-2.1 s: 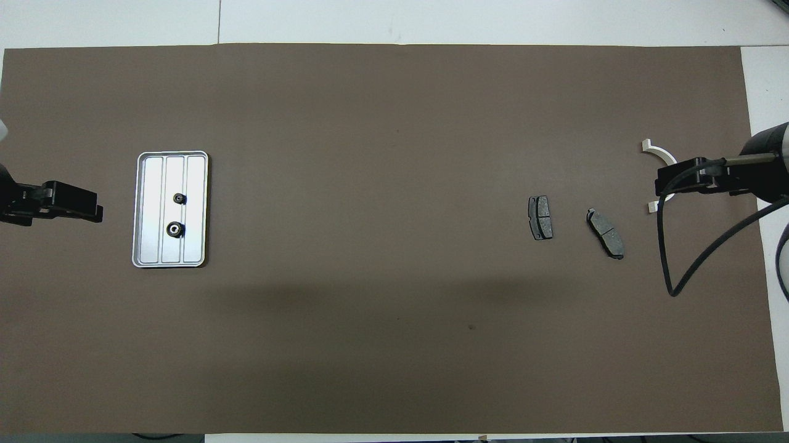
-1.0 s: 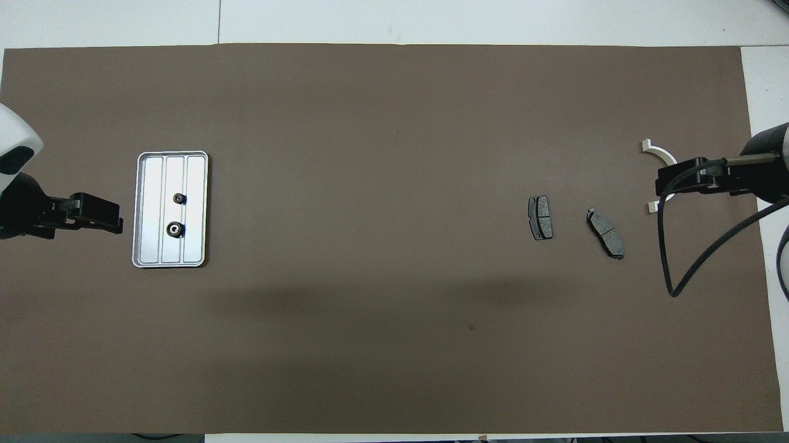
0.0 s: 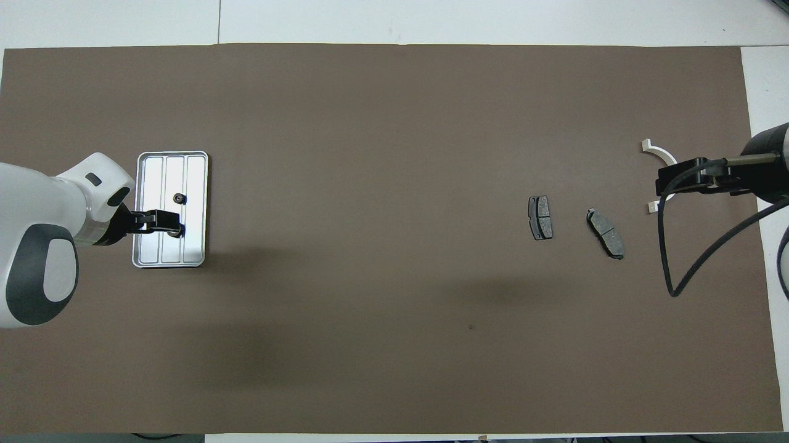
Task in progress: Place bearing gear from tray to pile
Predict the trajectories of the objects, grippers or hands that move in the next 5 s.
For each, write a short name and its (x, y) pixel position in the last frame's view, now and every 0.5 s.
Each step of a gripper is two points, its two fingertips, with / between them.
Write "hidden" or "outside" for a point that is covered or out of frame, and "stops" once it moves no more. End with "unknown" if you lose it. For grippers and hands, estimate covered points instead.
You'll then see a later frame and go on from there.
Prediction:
large black bearing gear: (175, 229) (175, 229) (175, 229) (175, 229) (175, 229) (175, 229) (175, 229) (182, 221) (198, 204) hidden hidden
robot's left gripper: (173, 224)/(124, 229) (161, 224)/(119, 227) (182, 220)/(142, 222) (190, 219)/(151, 220) (191, 223)/(152, 224) (191, 225)/(152, 226) (190, 227)/(155, 228) (182, 227)/(166, 227) (197, 204)/(181, 206) (323, 216)/(307, 221) (364, 209)/(348, 214)
robot's right gripper: (730, 187)/(661, 187) (730, 187)/(661, 187) (731, 187)/(661, 187) (729, 187)/(660, 188) (729, 187)/(660, 188) (727, 187)/(658, 188) (725, 190)/(656, 191) (723, 195)/(654, 195) (714, 201)/(647, 202) (674, 199)/(614, 200) (645, 200)/(590, 200)

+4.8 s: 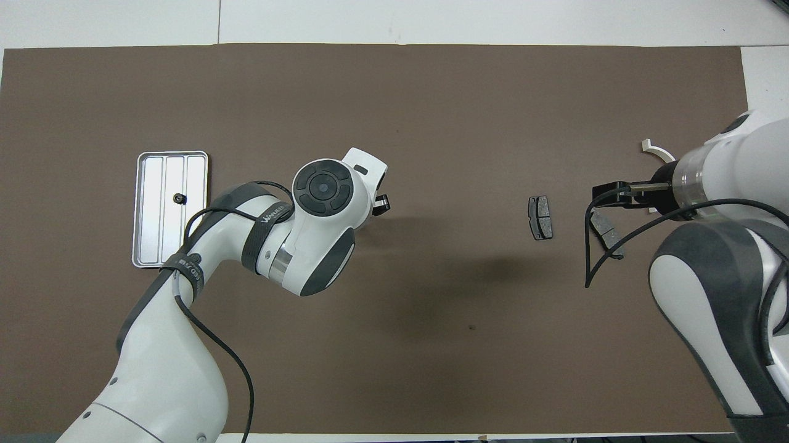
robot's left gripper: (365, 212)/(350, 217) (363, 208)/(348, 213) (369, 211)/(353, 216) (372, 208)/(346, 217) (310, 171)/(275, 179) (202, 169)/(170, 171) (189, 193)/(157, 193) (191, 197)/(160, 197) (195, 199)/(164, 199) (186, 198)/(176, 198) (182, 191)/(172, 191)
robot's right gripper: (655, 201)/(598, 200) (629, 194)/(577, 194) (615, 186)/(566, 185) (612, 182)/(563, 182) (590, 188)/(541, 184) (500, 218)/(454, 205) (446, 227)/(402, 209) (404, 223)/(365, 201) (384, 208)/(346, 186) (373, 213)/(335, 192) (380, 223)/(343, 203)

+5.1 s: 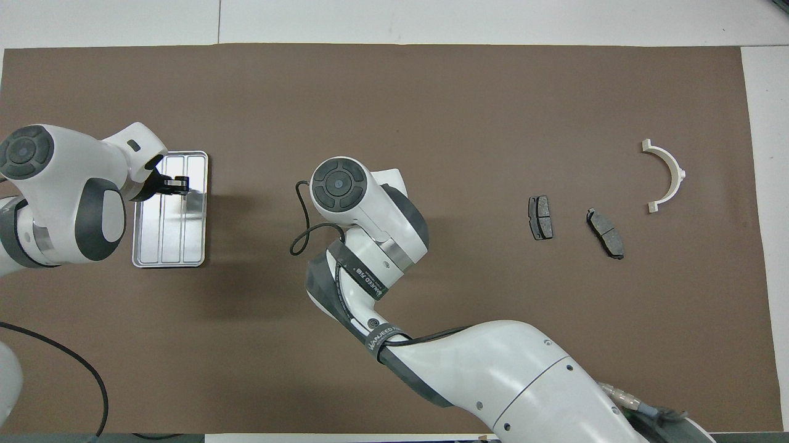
small black bearing gear: (176, 188) (185, 185) (185, 185) (188, 185) (220, 185) (282, 192) hidden hidden hidden hidden hidden
robot's left gripper: (181, 188)/(170, 188) (190, 184)/(179, 185) (191, 184)/(180, 185) (193, 184)/(182, 185) (224, 185)/(213, 186) (276, 193)/(265, 195) (369, 212)/(359, 214) (391, 216)/(380, 219) (402, 215)/(392, 218) (400, 210)/(389, 212) (401, 208)/(387, 211)
robot's right gripper: (381, 224)/(344, 204) (377, 227)/(343, 210) (375, 228)/(346, 212) (368, 223)/(354, 216) (373, 220)/(359, 213) (416, 186)/(400, 180) (521, 145)/(502, 144) (592, 128)/(573, 131) (611, 140)/(595, 143) (613, 145)/(598, 148) (610, 147)/(595, 150)

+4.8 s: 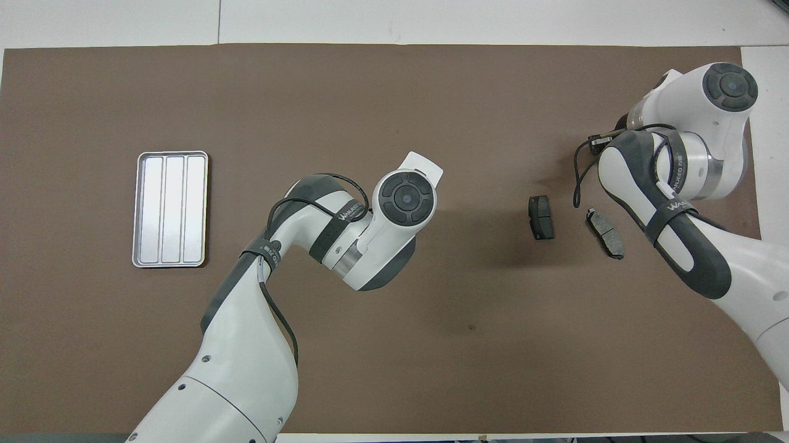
robot's left gripper: (401, 209)/(388, 212) (405, 204)/(376, 211) (373, 168)/(340, 177) (260, 133)/(210, 144) (104, 139)/(44, 153) (40, 172)/outside (98, 167)/(36, 173) (100, 170)/(37, 175) (95, 169)/(31, 174) (102, 170)/(38, 175) (102, 177)/(38, 181)
robot's right gripper: (611, 146)/(595, 149) (609, 147)/(594, 150) (616, 145)/(588, 150) (606, 145)/(560, 150) (498, 186)/(451, 175) (431, 218)/(386, 203) (416, 217)/(376, 203) (413, 211)/(377, 198) (410, 211)/(382, 200) (401, 205)/(392, 202) (408, 201)/(399, 198)

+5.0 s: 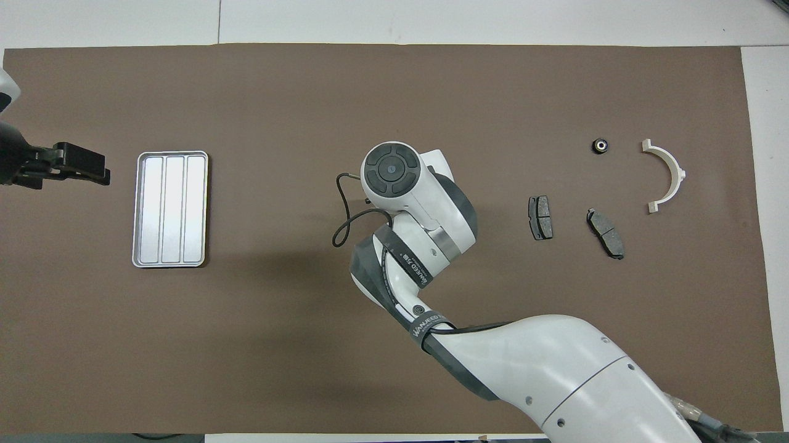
robot's left gripper: (102, 176)/(38, 181) (102, 179)/(38, 183) (105, 187)/(41, 192) (106, 192)/(42, 196) (103, 192)/(39, 197) stops
robot's right gripper: (406, 203)/(397, 200) (464, 168)/(454, 166) (537, 142)/(526, 142) (573, 139)/(562, 140) (572, 145)/(562, 146) (566, 145)/(556, 146) (569, 145)/(553, 146) (584, 141)/(542, 145) (597, 138)/(554, 141) (632, 151)/(581, 156) (684, 182)/(621, 185)

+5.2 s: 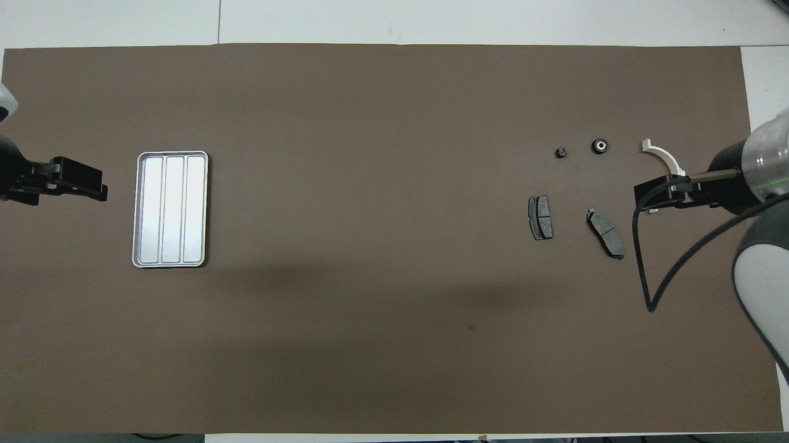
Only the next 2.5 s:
robot's right gripper: (709, 199)/(641, 203) (722, 219)/(651, 222) (721, 216)/(652, 219) stops

